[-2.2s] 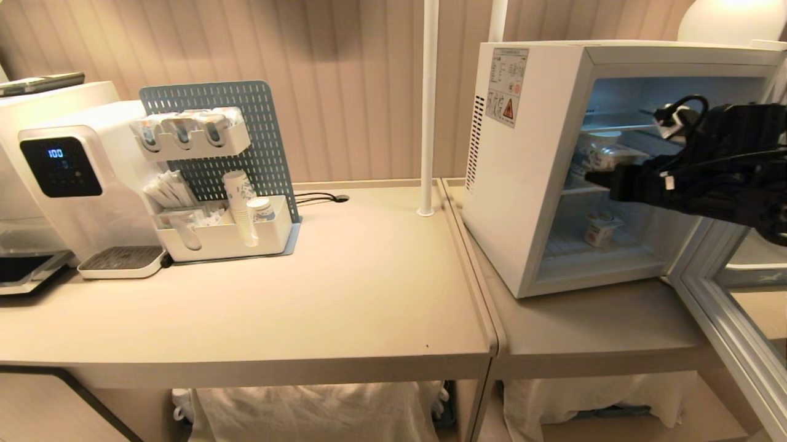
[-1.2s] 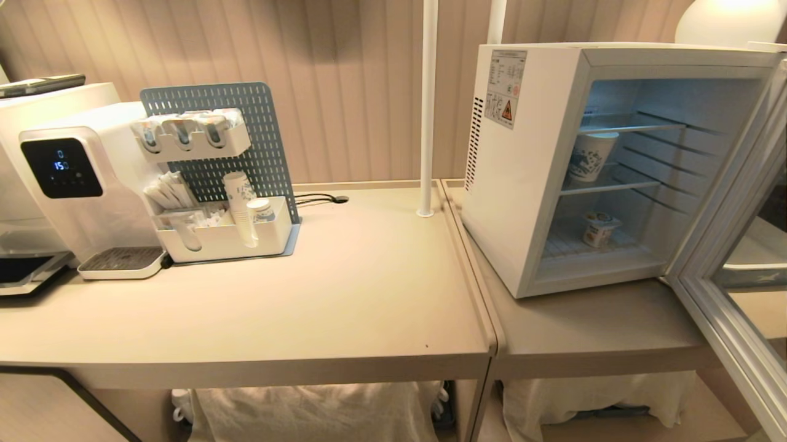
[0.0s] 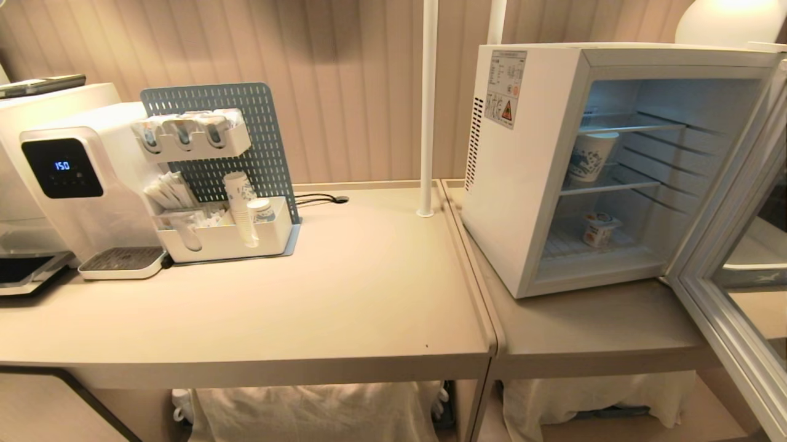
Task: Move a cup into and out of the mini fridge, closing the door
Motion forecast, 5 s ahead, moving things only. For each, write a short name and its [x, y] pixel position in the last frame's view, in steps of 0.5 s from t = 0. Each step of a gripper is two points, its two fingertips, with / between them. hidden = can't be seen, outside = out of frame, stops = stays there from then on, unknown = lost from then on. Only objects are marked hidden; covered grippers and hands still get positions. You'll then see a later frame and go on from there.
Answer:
white yogurt cup with green lettering: hidden hidden hidden hidden hidden hidden hidden hidden [686, 250] [669, 251] [640, 252]
white yogurt cup with orange label: [600, 230] [585, 217] [592, 214] [629, 214] [669, 214] [708, 215] [735, 216] [742, 216] stops
robot's right gripper: outside outside outside outside outside outside outside outside [711, 290]/[743, 289] [632, 249]/[656, 252] [628, 246]/[649, 250]

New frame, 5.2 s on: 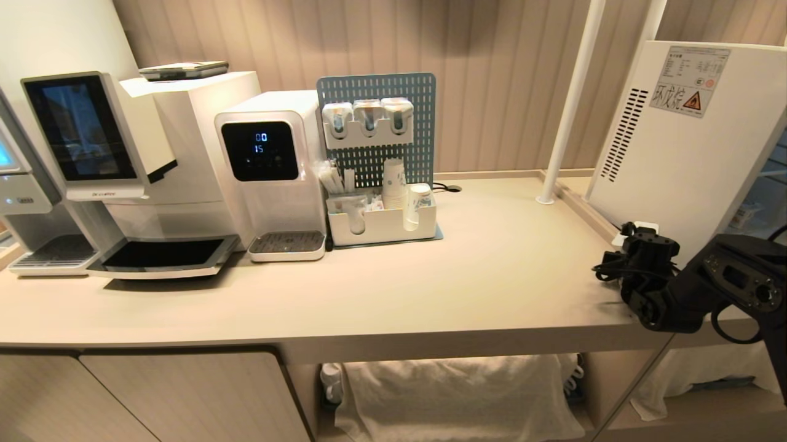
white yogurt cup with green lettering: [628, 253] [624, 255] [623, 255] [623, 255] [623, 255] [623, 255] [623, 255] [623, 255] [614, 256] [580, 256] [543, 257]
white yogurt cup with orange label: [742, 216] [742, 216] [742, 216] [742, 216] [742, 216] [742, 216] [742, 216] [742, 216] [733, 216] [702, 215] [668, 214]
robot's right gripper: [624, 258]/[644, 261] [615, 274]/[634, 275] [609, 276]/[637, 278] [611, 286]/[647, 290] [661, 265]/[700, 270] outside outside outside stops

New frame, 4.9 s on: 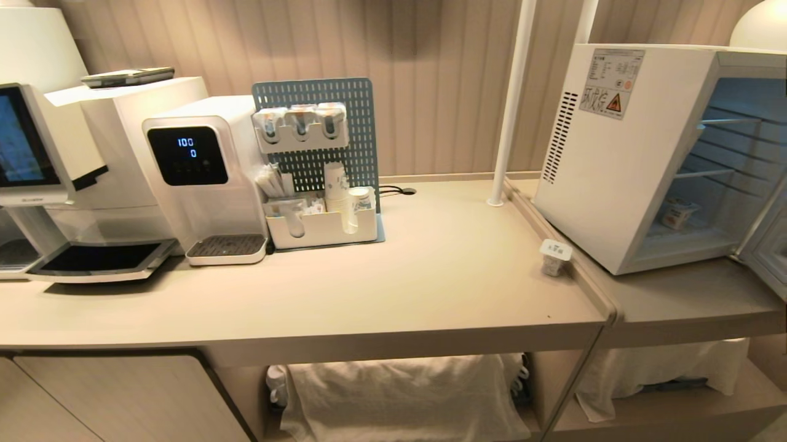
white yogurt cup with green lettering: [555, 257] [510, 258] [466, 259] [457, 264] [462, 286] stops
white yogurt cup with orange label: [679, 214] [639, 214] [599, 215] [594, 218] [609, 233] [609, 233] [609, 233] [609, 233] [609, 233] [609, 233] hidden
robot's right gripper: outside outside outside outside outside outside [682, 272]/[684, 272] [627, 262]/[635, 262] [606, 257]/[644, 259] [596, 244]/[643, 247] [581, 239]/[628, 241]

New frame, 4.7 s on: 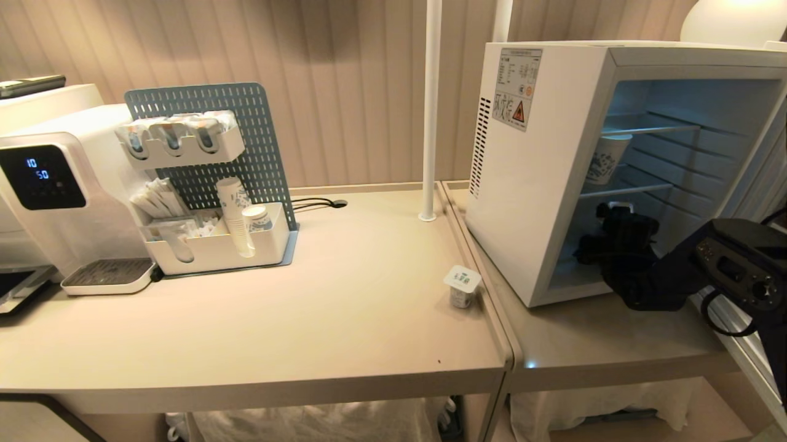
white yogurt cup with green lettering: [462, 286] [462, 286] [462, 286] [462, 286] [462, 286] [462, 286] [463, 286] [472, 286] [520, 285] [567, 284] [616, 283]
white yogurt cup with orange label: hidden hidden hidden [660, 226] [780, 200] hidden hidden hidden hidden hidden hidden
robot's right gripper: [591, 241]/[638, 243] [578, 241]/[621, 243] [591, 247]/[612, 248] [628, 234]/[652, 236] [749, 222]/[782, 223] outside outside outside stops

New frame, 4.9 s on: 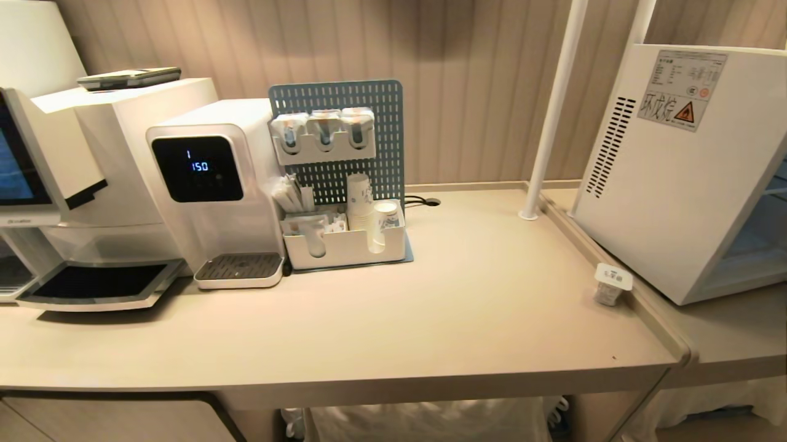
white yogurt cup with green lettering: [611, 284] [642, 282] [644, 282] [644, 282] [644, 282] hidden hidden [644, 282] hidden hidden [644, 282]
white yogurt cup with orange label: hidden hidden hidden hidden [674, 278] [605, 246] [570, 245] [553, 244] [547, 244] [547, 248] [555, 258]
robot's right gripper: outside outside outside [746, 346]/[776, 343] [629, 288]/[653, 289] [578, 245]/[599, 247] [552, 248]/[572, 249] [541, 244]/[558, 245] [534, 253]/[550, 252] [532, 261]/[551, 260] [537, 263]/[568, 262]

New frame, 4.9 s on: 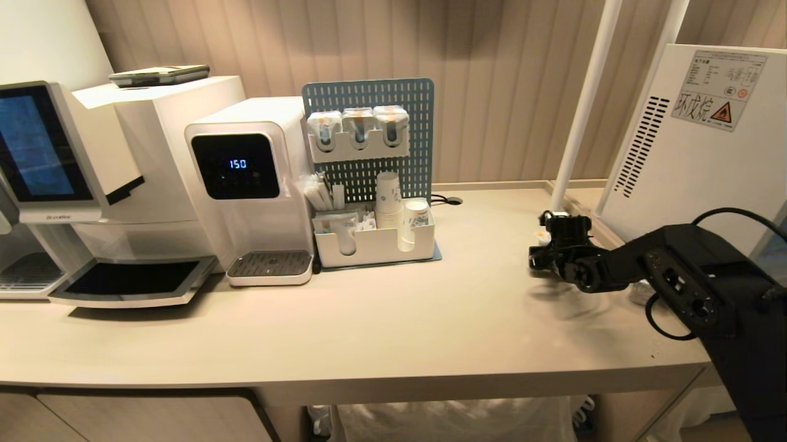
white yogurt cup with green lettering: [644, 282] hidden [644, 282] [644, 282] [644, 282] [644, 282] [634, 275] [619, 264] [603, 253] [563, 253] [520, 254]
white yogurt cup with orange label: [553, 255] [567, 275] [569, 279] [569, 279] [569, 279] [569, 279] [561, 272] [549, 261] [537, 251] [498, 250] [456, 251]
robot's right gripper: [536, 262]/[565, 261] [554, 275]/[598, 273] [659, 278]/[663, 278] outside outside outside stops

